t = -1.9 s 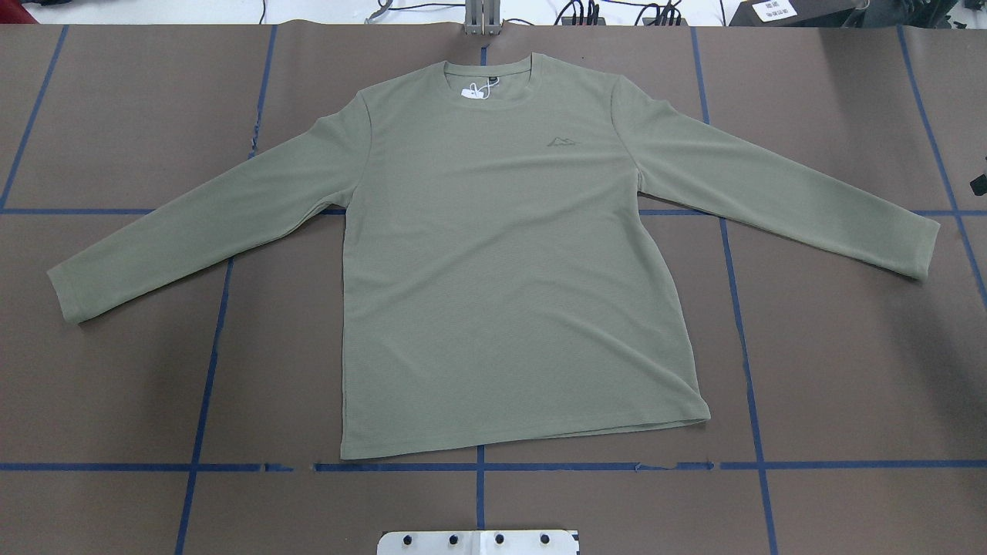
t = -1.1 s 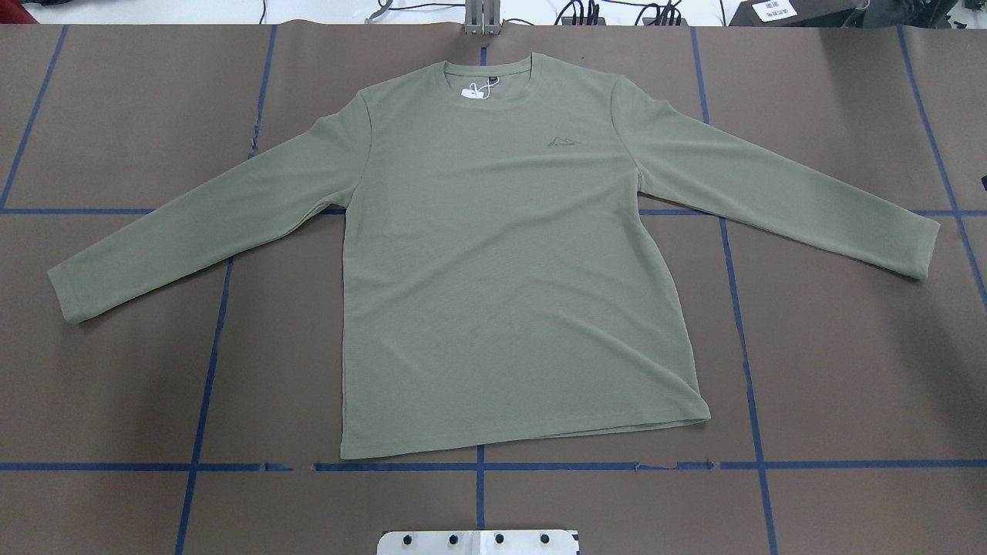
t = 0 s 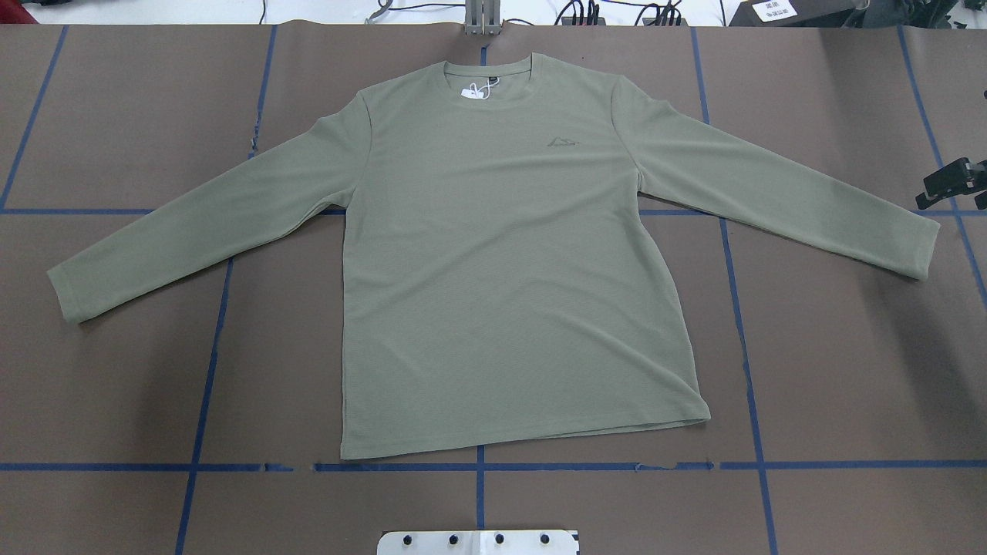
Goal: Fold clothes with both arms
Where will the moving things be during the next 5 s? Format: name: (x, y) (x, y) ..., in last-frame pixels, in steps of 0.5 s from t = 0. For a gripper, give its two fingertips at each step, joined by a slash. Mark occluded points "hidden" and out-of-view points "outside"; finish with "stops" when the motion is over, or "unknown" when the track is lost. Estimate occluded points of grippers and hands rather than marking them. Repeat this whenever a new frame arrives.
green long-sleeve shirt: (498, 251) (498, 251) (498, 251) (498, 251) (498, 251) (498, 251) (498, 251) (498, 251) (498, 251) (490, 251) (478, 252)
robot's right gripper: (920, 205)/(974, 205) (908, 209)/(962, 216) (913, 212)/(967, 220) (908, 211)/(960, 219) (910, 215)/(958, 223) (914, 221)/(956, 228) (916, 224)/(948, 230) (918, 227)/(941, 231) (916, 223)/(918, 223) (832, 176)/(833, 176) (637, 136)/(638, 137)

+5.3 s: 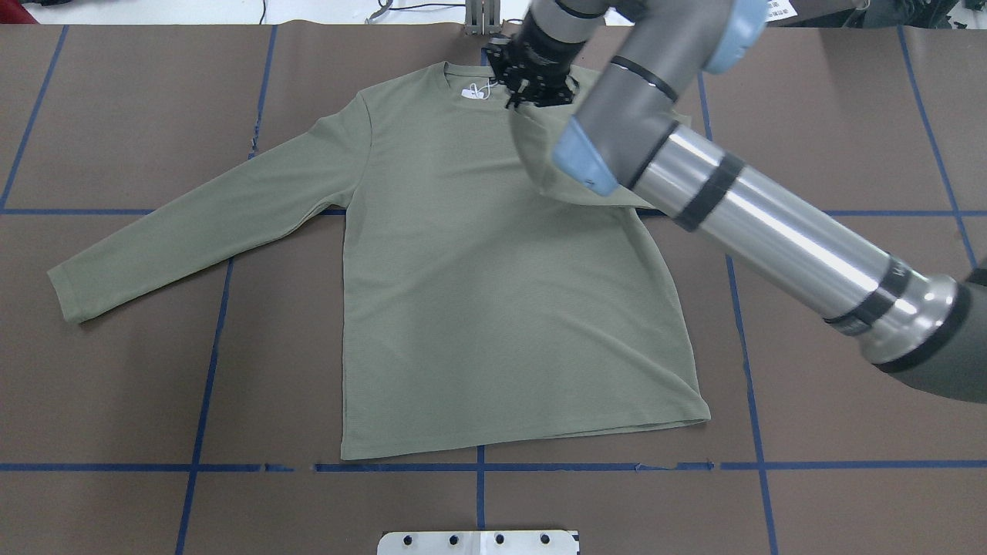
robot's left gripper: outside outside outside outside (1, 242)/(45, 245) (30, 262)/(71, 264) (38, 266)/(73, 268) (44, 270)/(74, 272) (61, 273)/(63, 273) (89, 273)/(90, 273) (223, 178)/(224, 177)
robot's right gripper: (509, 107)/(510, 108) (380, 113)/(382, 114) (342, 134)/(348, 137) (309, 136)/(347, 160) (327, 110)/(380, 149) (363, 109)/(415, 148) (369, 111)/(420, 151) (374, 114)/(424, 154) (377, 116)/(427, 155) (423, 121)/(472, 160) (576, 109)/(626, 140)

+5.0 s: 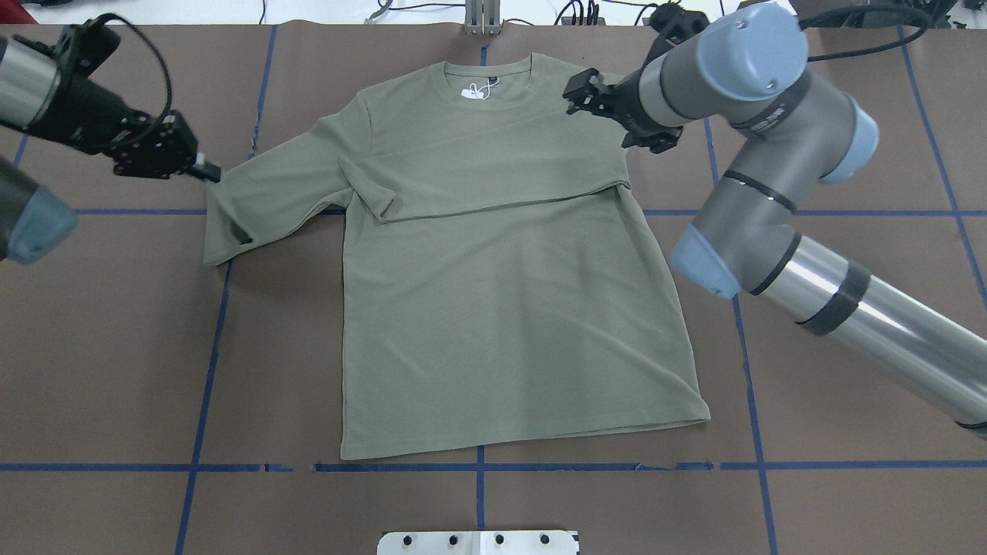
green long-sleeve shirt: (486, 256) (497, 257) (506, 261) stops
robot's left gripper: (223, 178)/(224, 177) (463, 117)/(465, 116) (609, 103)/(610, 101) (617, 111)/(628, 99) (605, 138)/(647, 90) (514, 192)/(555, 144) (456, 219)/(496, 170) (449, 226)/(489, 178) (448, 229)/(488, 181) (444, 234)/(483, 187) (443, 236)/(483, 189)
robot's right gripper: (576, 109)/(626, 140) (745, 99)/(796, 121) (814, 107)/(866, 125) (819, 110)/(872, 128) (771, 134)/(822, 158) (723, 240)/(776, 267) (665, 319)/(714, 354) (641, 360)/(689, 394) (655, 364)/(702, 397) (671, 377)/(718, 408) (672, 383)/(714, 410)

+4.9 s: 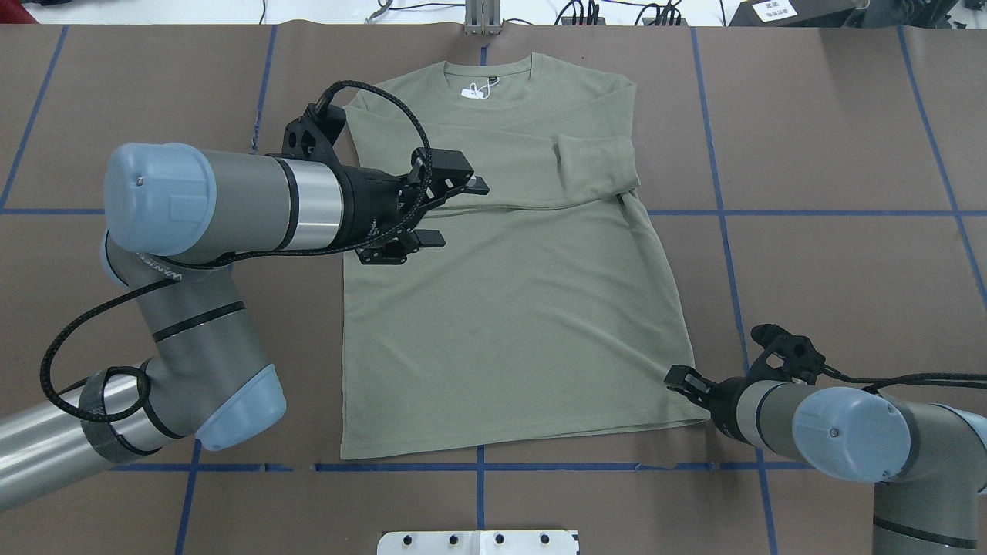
green long-sleeve shirt: (506, 261) (506, 261) (506, 261) (507, 265) (511, 275) (515, 281) (515, 281) (515, 281) (515, 281) (515, 281) (512, 290)
robot's left gripper: (443, 236)/(483, 188) (443, 236)/(483, 189) (442, 235)/(482, 188) (416, 283)/(458, 238) (372, 408)/(422, 373) (323, 443)/(372, 414) (327, 463)/(369, 440) (331, 471)/(369, 450) (343, 471)/(377, 452) (359, 460)/(361, 458) (330, 466)/(332, 465)
robot's right gripper: (671, 382)/(715, 410) (679, 388)/(707, 406) (691, 398)/(692, 399) (703, 424)/(704, 424) (713, 443)/(714, 444) (720, 450)/(721, 451) (720, 450)/(721, 451) (720, 450)/(721, 450) (719, 450)/(720, 450) (718, 450)/(719, 450) (709, 455)/(711, 455)

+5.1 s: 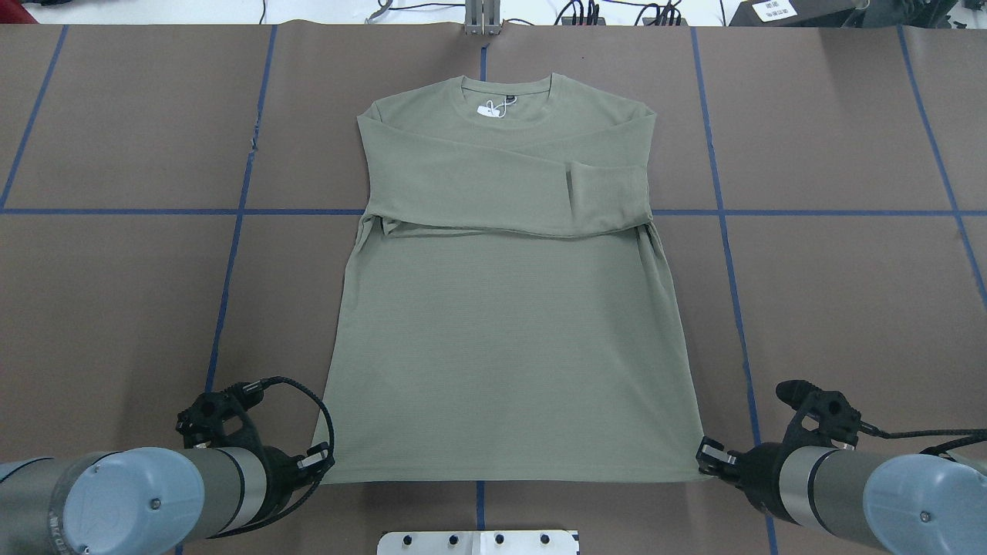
green long-sleeve shirt: (510, 293) (508, 311) (508, 309) (513, 263) (512, 226) (513, 209) (512, 203) stops
robot's left gripper: (317, 470)/(319, 469) (308, 497)/(310, 496) (325, 468)/(327, 467) (368, 290)/(370, 289) (359, 178)/(361, 177) (359, 147)/(361, 146) (366, 131)/(368, 130) (357, 122)/(359, 122) (352, 124)/(355, 122) (332, 116)/(353, 106) (328, 111)/(352, 101)
robot's right gripper: (705, 462)/(706, 463) (690, 510)/(691, 511) (692, 467)/(693, 467) (692, 347)/(693, 347) (677, 201)/(678, 201) (674, 132)/(675, 133) (667, 122)/(669, 122) (668, 123)/(669, 123) (659, 118)/(669, 121) (652, 120)/(679, 130) (654, 197)/(689, 216)

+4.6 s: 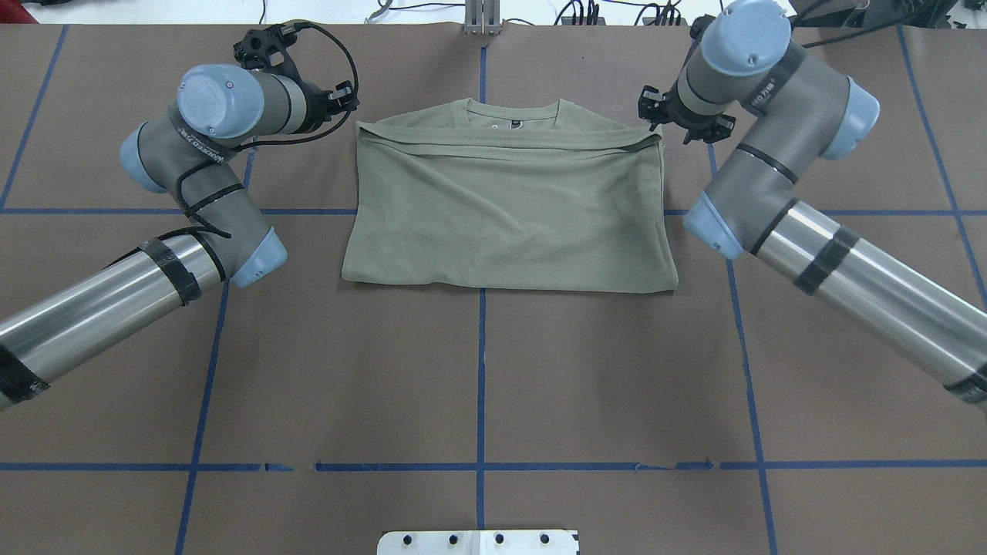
green long-sleeve shirt: (512, 200) (512, 200) (512, 200) (512, 200) (514, 203) (525, 218) (562, 281) (599, 343) (605, 351) stops
robot's left gripper: (330, 114)/(353, 105) (328, 111)/(352, 101) (328, 109)/(352, 98) (327, 109)/(351, 99) (327, 109)/(351, 99) (334, 115)/(358, 104) (355, 162)/(379, 148) (379, 216)/(408, 193) (378, 275)/(410, 252) (388, 310)/(420, 290) (393, 315)/(420, 298)
robot's right gripper: (654, 130)/(683, 141) (652, 205)/(687, 226) (645, 249)/(681, 272) (653, 264)/(687, 285) (669, 276)/(673, 279) (695, 309)/(696, 310) (706, 457)/(707, 458) (692, 549)/outside (671, 468)/(732, 504) (675, 444)/(735, 482) (675, 443)/(735, 481)

